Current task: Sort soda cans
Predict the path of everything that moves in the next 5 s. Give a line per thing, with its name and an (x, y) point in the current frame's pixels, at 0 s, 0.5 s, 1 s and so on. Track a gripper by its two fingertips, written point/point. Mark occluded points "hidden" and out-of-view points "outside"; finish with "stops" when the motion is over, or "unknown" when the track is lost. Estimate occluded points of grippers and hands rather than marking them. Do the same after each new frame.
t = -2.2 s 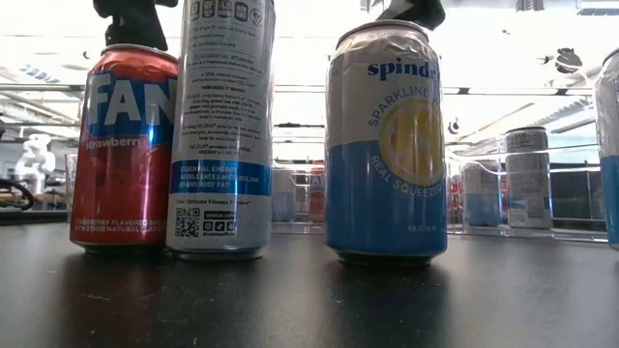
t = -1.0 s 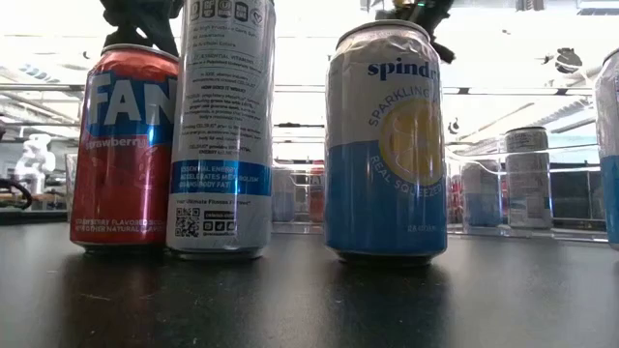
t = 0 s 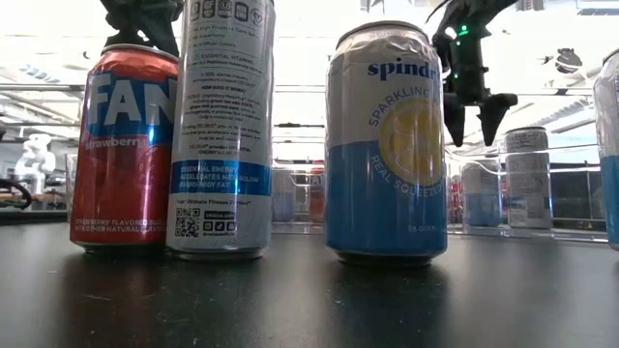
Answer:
white and blue Spindrift can: (482, 191) (482, 191) (484, 191) (481, 191) (481, 191) (482, 191) (482, 191) (423, 151) (365, 110) (315, 90) (300, 149)
robot's right gripper: (459, 152)/(487, 151) (458, 153)/(489, 155) (456, 167)/(486, 167) (458, 165)/(489, 164) (459, 165)/(490, 165) (462, 180)/(493, 177) (465, 188)/(491, 186) (450, 161)/(475, 162) (368, 65)/(388, 79) (309, 78)/(331, 90) (286, 137)/(309, 144)

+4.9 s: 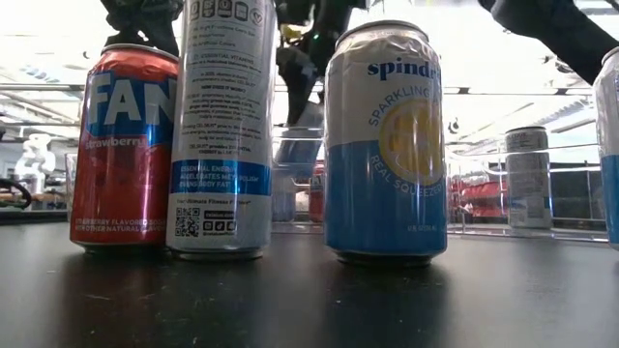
white and blue Spindrift can: (302, 139) (293, 174) (288, 181) stops
robot's right gripper: (291, 127)/(314, 134) (278, 166)/(303, 168) (269, 157)/(299, 162) (273, 101)/(301, 114) (263, 84)/(289, 94) (272, 115)/(299, 128) (268, 124)/(296, 137) (266, 159)/(295, 167) (260, 170)/(288, 176) (269, 173)/(289, 177) (271, 158)/(290, 163)

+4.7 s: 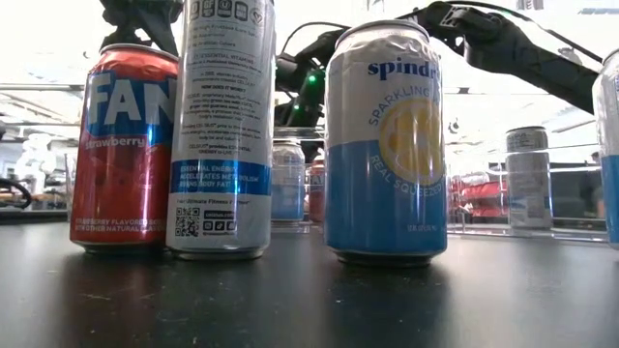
white and blue Spindrift can: hidden (291, 162) (291, 125) (324, 86) (328, 94) (321, 123) (325, 151) (328, 179) (329, 185) stops
robot's right gripper: (269, 172)/(289, 176) (273, 150)/(293, 156) (283, 98)/(302, 109) (313, 61)/(332, 73) (316, 74)/(336, 83) (309, 97)/(331, 107) (311, 142)/(333, 149) (315, 158)/(337, 164) (315, 160)/(337, 166) (311, 158)/(340, 165) (325, 82)/(356, 105)

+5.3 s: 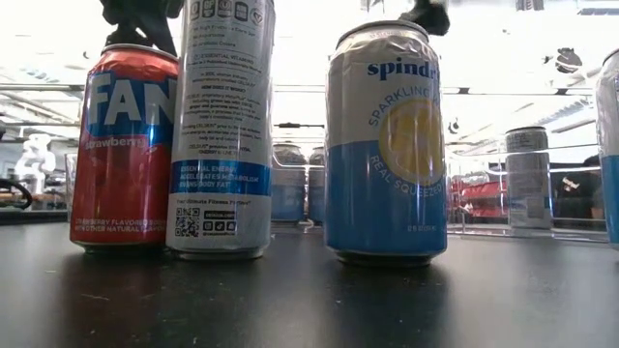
white and blue Spindrift can: (386, 145) (386, 145) (386, 145) (387, 145) (394, 125) (388, 35) (313, 72) (288, 149) (283, 178) stops
clear plastic bin: (311, 183) (311, 183) (311, 183) (311, 183) (311, 183) (311, 183) (311, 183) (310, 183) (306, 183) (300, 183) (298, 183)
robot's right gripper: outside/(371, 40) outside/(433, 12) outside/(445, 41) (323, 61)/(423, 105) (347, 122)/(421, 145) outside/(412, 21) (288, 71)/(326, 92) (258, 139)/(301, 153) (254, 161)/(298, 172) stops

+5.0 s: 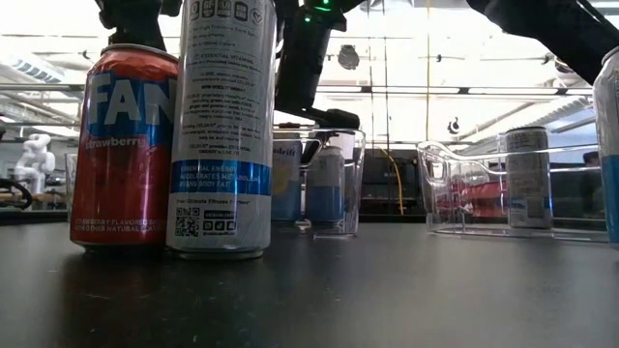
white and blue Spindrift can: (611, 149) (611, 149) (611, 149) (611, 149) (611, 149) (611, 149) (611, 149) (611, 149) (611, 149) (609, 150) (596, 142)
robot's right gripper: (250, 161)/(294, 173) (245, 159)/(296, 173) (234, 93)/(285, 119) (314, 23)/(362, 52) outside outside outside outside (573, 57)/outside (604, 130)/outside (594, 141)/outside

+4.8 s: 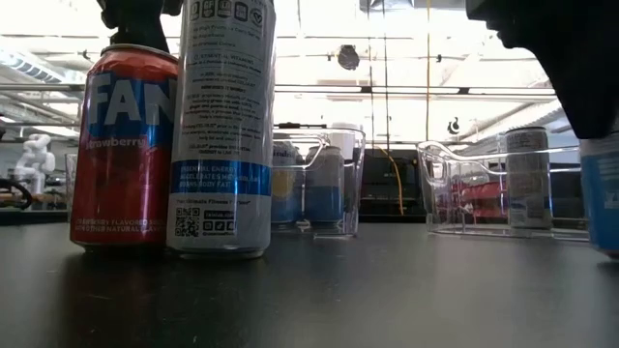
white and blue Spindrift can: (605, 153) (551, 107) (393, 25) (333, 79) (328, 147) (327, 182) stops
robot's left gripper: (166, 79)/(171, 63) (166, 80)/(171, 64) (166, 79)/(171, 63) (167, 80)/(172, 64) (166, 80)/(171, 65) (166, 80)/(171, 65) (177, 76)/(178, 66) (185, 71)/(188, 59) (186, 70)/(186, 57) (200, 60)/(206, 44) (194, 73)/(197, 71)
robot's right gripper: (593, 142)/outside (507, 63)/(568, 87) outside/(407, 14) (313, 70)/(348, 85) (303, 145)/(340, 148) (299, 161)/(341, 161) (308, 75)/(348, 89) outside (423, 45)/(458, 51) (462, 70)/(462, 71) (425, 118)/(425, 118)

